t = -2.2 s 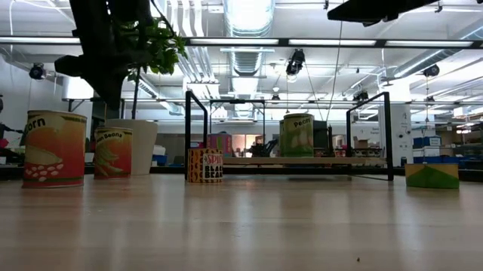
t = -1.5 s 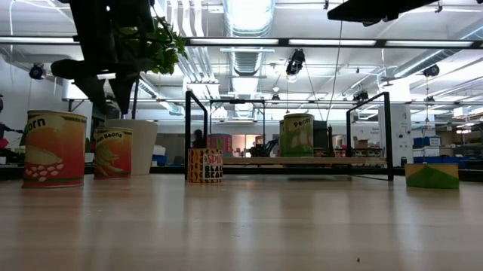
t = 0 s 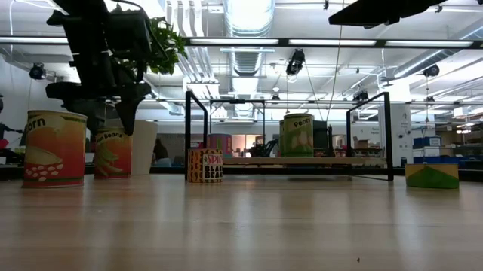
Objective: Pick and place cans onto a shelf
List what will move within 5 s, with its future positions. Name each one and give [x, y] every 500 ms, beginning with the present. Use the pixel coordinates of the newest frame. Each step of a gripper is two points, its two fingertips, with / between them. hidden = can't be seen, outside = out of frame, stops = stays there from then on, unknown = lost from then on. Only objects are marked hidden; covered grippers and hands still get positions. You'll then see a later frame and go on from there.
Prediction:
green beans can: [113, 153] [113, 153] [113, 153] [137, 120] [192, 29] [241, 30] [275, 48] [287, 93] [292, 116] [290, 124] [289, 131]
robot's left gripper: [97, 137]/[129, 137] [96, 143]/[127, 143] [100, 142]/[125, 142] [123, 109]/[146, 102] [175, 21]/outside [229, 6]/outside [260, 36]/[283, 23] [272, 86]/[296, 81] [279, 105]/[303, 103] [279, 110]/[304, 108] [277, 110]/[304, 109]
robot's right gripper: [333, 18]/[333, 18] [333, 18]/[333, 18] [333, 19]/[333, 19] [334, 24]/[334, 24] [347, 18]/[347, 18] [361, 14]/[361, 14] [364, 13]/[364, 13] stops

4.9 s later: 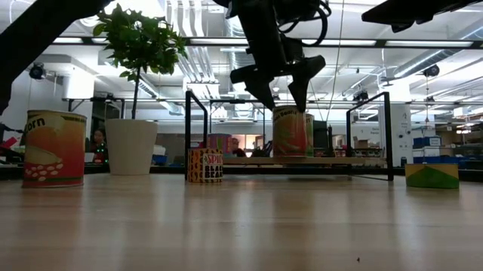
green beans can: [289, 131] [289, 131] [289, 131] [289, 131] [289, 131] [289, 131] [289, 131] [289, 131] [294, 131] [298, 132] [300, 132]
robot's left gripper: [277, 110]/[304, 109] [279, 99]/[305, 98] [290, 67]/[308, 74] [261, 71]/[273, 87] [270, 64]/[283, 66] [258, 75]/[270, 77] [260, 85]/[261, 85] [264, 108]/[264, 108] [278, 115]/[278, 115] [281, 115]/[281, 115] [287, 107]/[287, 107]
robot's right gripper: [364, 16]/[364, 16] [364, 16]/[364, 16] [364, 15]/[364, 15] [363, 17]/[363, 17] [353, 13]/[353, 13] [334, 22]/[334, 22] [345, 26]/[345, 26] stops

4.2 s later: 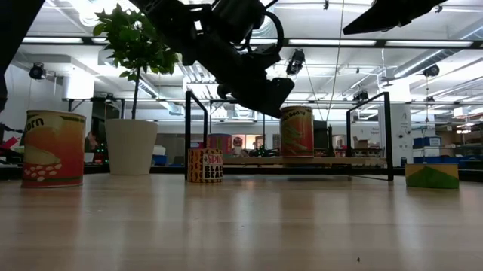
green beans can: [297, 132] [299, 132] [301, 132] [303, 132] stops
robot's left gripper: [281, 115]/[281, 115] [283, 113]/[283, 113] [288, 108]/[288, 108] [288, 118]/[288, 118] [292, 116]/[292, 116] [293, 114]/[293, 114] [290, 113]/[290, 113] [282, 46]/[282, 46] outside outside [174, 19]/[174, 19]
robot's right gripper: [346, 30]/[346, 30] [346, 30]/[346, 30] [346, 31]/[346, 31] [346, 31]/[346, 31] [346, 32]/[346, 32] [346, 32]/[346, 32] [346, 32]/[346, 32] [348, 34]/[348, 34] [344, 29]/[344, 29] [319, 29]/[319, 29] [307, 49]/[307, 49]

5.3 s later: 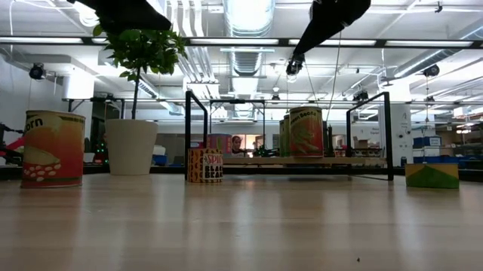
robot's left gripper: [170, 26]/[170, 26] [115, 76]/[115, 76] [66, 103]/[69, 101] [43, 106]/[65, 104] [42, 115]/[69, 113] [45, 117]/[72, 114] [46, 116]/[72, 113] [52, 119]/[78, 116] [54, 111]/[79, 108] [49, 109]/[73, 108] [53, 110]/[78, 110]
robot's right gripper: [300, 51]/[300, 51] [312, 57]/[312, 57] [324, 48]/[324, 48] [331, 44]/[331, 44] stops

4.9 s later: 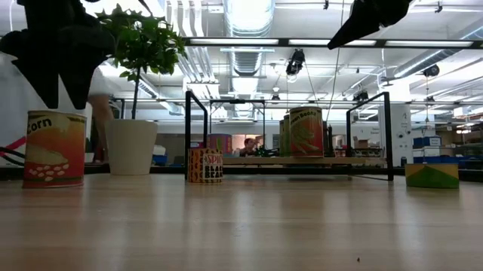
corn can: [55, 149] [55, 149] [54, 149] [52, 145] [89, 104] [177, 50] [217, 73] [251, 98] [255, 123] [259, 131] [259, 133]
robot's left gripper: [53, 110]/[78, 110] [50, 111]/[80, 110] [49, 116]/[78, 118] [49, 129]/[77, 130] [74, 91]/[100, 78] [178, 34]/[198, 14] [233, 46]/[252, 36] [248, 84]/[264, 81] [251, 112]/[266, 113] [253, 118]/[269, 117] [256, 120]/[274, 118]
robot's right gripper: [331, 45]/[331, 45] [331, 45]/[331, 45] [331, 45]/[331, 45] [331, 45]/[331, 45] [331, 45]/[331, 45] [346, 54]/[346, 54] [363, 42]/[363, 42] stops

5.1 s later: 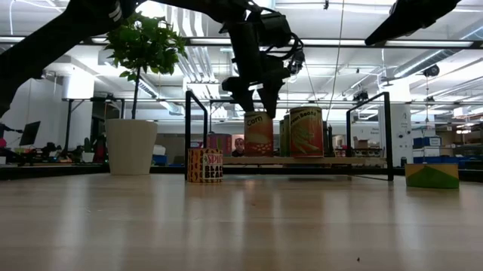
corn can: [258, 134] [258, 134] [258, 134] [261, 134] [265, 135] stops
robot's left gripper: [256, 120]/[274, 118] [256, 104]/[272, 101] [261, 100]/[264, 99] [262, 120]/[263, 120] [268, 120]/[268, 120] [269, 119]/[269, 119] [269, 118]/[269, 118] [269, 118]/[269, 118] [269, 116]/[269, 116] [272, 86]/[273, 85] [260, 17]/[261, 16]

